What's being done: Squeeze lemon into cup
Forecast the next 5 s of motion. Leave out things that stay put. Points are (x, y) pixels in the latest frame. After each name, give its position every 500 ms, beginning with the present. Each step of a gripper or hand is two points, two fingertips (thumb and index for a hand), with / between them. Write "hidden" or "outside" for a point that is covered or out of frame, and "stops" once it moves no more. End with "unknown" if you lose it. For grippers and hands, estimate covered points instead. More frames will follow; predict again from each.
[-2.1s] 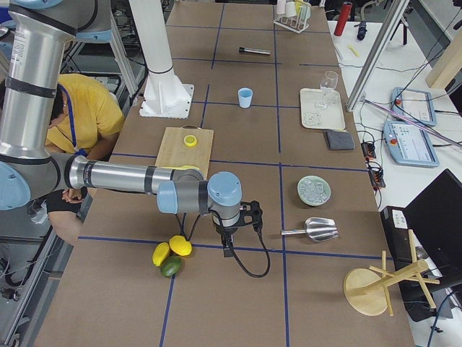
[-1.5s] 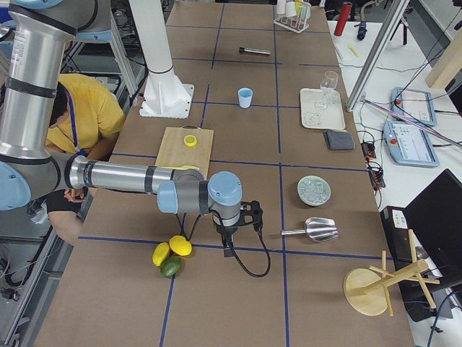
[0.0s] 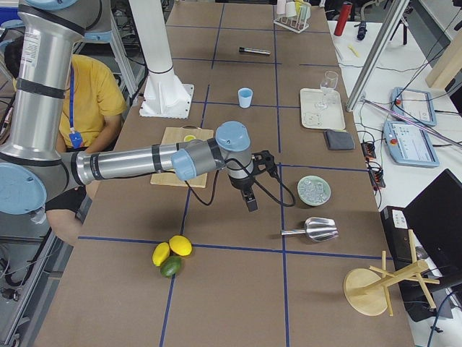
yellow lemon slice: (190, 140) (190, 140) (190, 140) (190, 140) (190, 140) (190, 140) (191, 140) (192, 140) (192, 139) (194, 135) (196, 128)
robot's right gripper: (243, 187)/(252, 207) (242, 157)/(248, 177) (225, 135)/(227, 152) (205, 125)/(205, 140) (196, 127)/(196, 140) (191, 130)/(191, 143) (191, 135)/(191, 147) (191, 136)/(191, 148) (192, 138)/(191, 146) (192, 133)/(192, 142) (196, 123)/(195, 133)

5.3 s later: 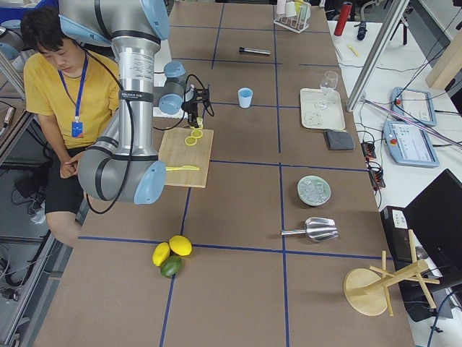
yellow lemon slice: (198, 123) (213, 108) (229, 93) (242, 82) (245, 84) (247, 88) (246, 91) (246, 95) (245, 97) hidden (245, 97)
robot's right gripper: (198, 121)/(197, 128) (208, 107)/(208, 112) (229, 88)/(228, 93) (245, 80)/(244, 84) (249, 84)/(247, 89) (247, 87)/(246, 92) (246, 82)/(244, 92) (251, 89)/(252, 100) (271, 110)/(277, 122) (271, 146)/(276, 163) (252, 186)/(252, 207)

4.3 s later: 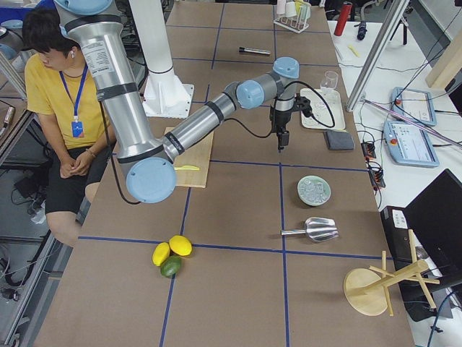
steel muddler with black tip: (255, 51) (255, 51) (255, 51) (255, 51) (255, 51) (255, 51) (255, 51) (255, 51) (256, 50) (260, 48) (265, 43)
robot's left gripper: outside outside (271, 10)/(264, 15) (269, 30)/(265, 35) (268, 43)/(266, 48) (265, 50)/(263, 53) (265, 51)/(263, 55) (264, 53)/(263, 56) (265, 54)/(264, 56) (274, 52)/(272, 54) (285, 45)/(282, 47)
robot's right gripper: (273, 134)/(280, 149) (258, 175)/(260, 196) (242, 199)/(241, 223) (240, 203)/(238, 227) (239, 204)/(237, 228) (239, 205)/(237, 229) (240, 205)/(237, 229) (239, 205)/(237, 229) (240, 206)/(237, 230) (238, 206)/(236, 231) (237, 208)/(234, 232)

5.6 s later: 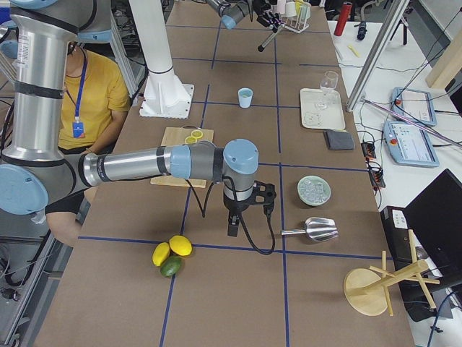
steel muddler with black tip: (271, 38) (266, 44) (261, 50) (256, 57) (253, 67) (251, 73) (250, 76) (249, 80) (248, 84) (246, 85) (249, 76)
hand on the left: outside outside outside outside (66, 88)/(62, 82) (70, 114)/(70, 119) (68, 140)/(69, 147) (67, 149)/(67, 154) (68, 148)/(68, 154) outside outside
robot's left gripper: (280, 31)/(276, 32) (270, 30)/(265, 31) (263, 41)/(258, 42) (262, 51)/(257, 52) (259, 60)/(254, 62) (257, 66)/(252, 67) (254, 69)/(249, 71) (255, 70)/(250, 72) (254, 76)/(249, 78) (252, 81)/(248, 83) (254, 71)/(249, 73)

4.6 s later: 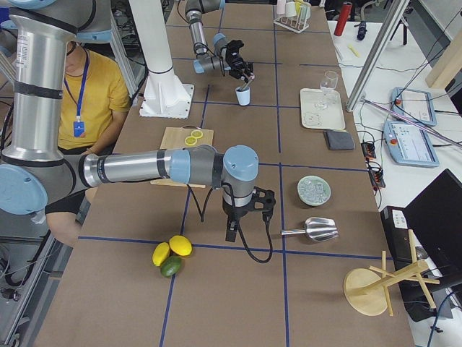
steel muddler with black tip: (245, 85) (250, 72) (255, 62) (262, 57) (269, 52) (265, 46) (261, 39) (258, 42) (256, 46) (254, 49) (253, 52)
robot's left gripper: (252, 81)/(248, 82) (254, 66)/(250, 68) (264, 58)/(259, 60) (274, 61)/(270, 64) (279, 55)/(276, 58) (275, 45)/(273, 47) (270, 42)/(269, 44) (267, 43)/(267, 46) (265, 48)/(265, 51) (263, 51)/(263, 54) (263, 48)/(262, 56)

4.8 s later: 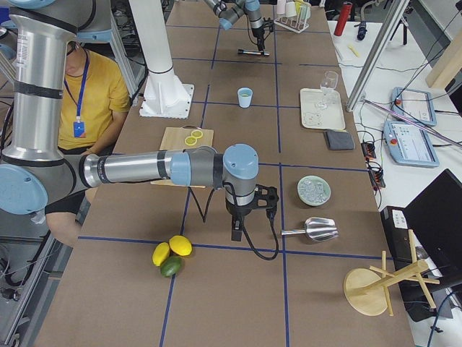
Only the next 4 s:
hand on the left: outside outside (72, 78)/(65, 71) (70, 76)/(65, 70) (69, 85)/(64, 79) (68, 94)/(63, 88) (67, 96)/(62, 91) (66, 88)/(62, 83) (65, 84)/(61, 78)
robot's left gripper: (263, 51)/(263, 55) (264, 47)/(262, 55) (272, 27)/(267, 36) (270, 0)/(265, 8) outside/(255, 3) outside/(252, 2) outside stops

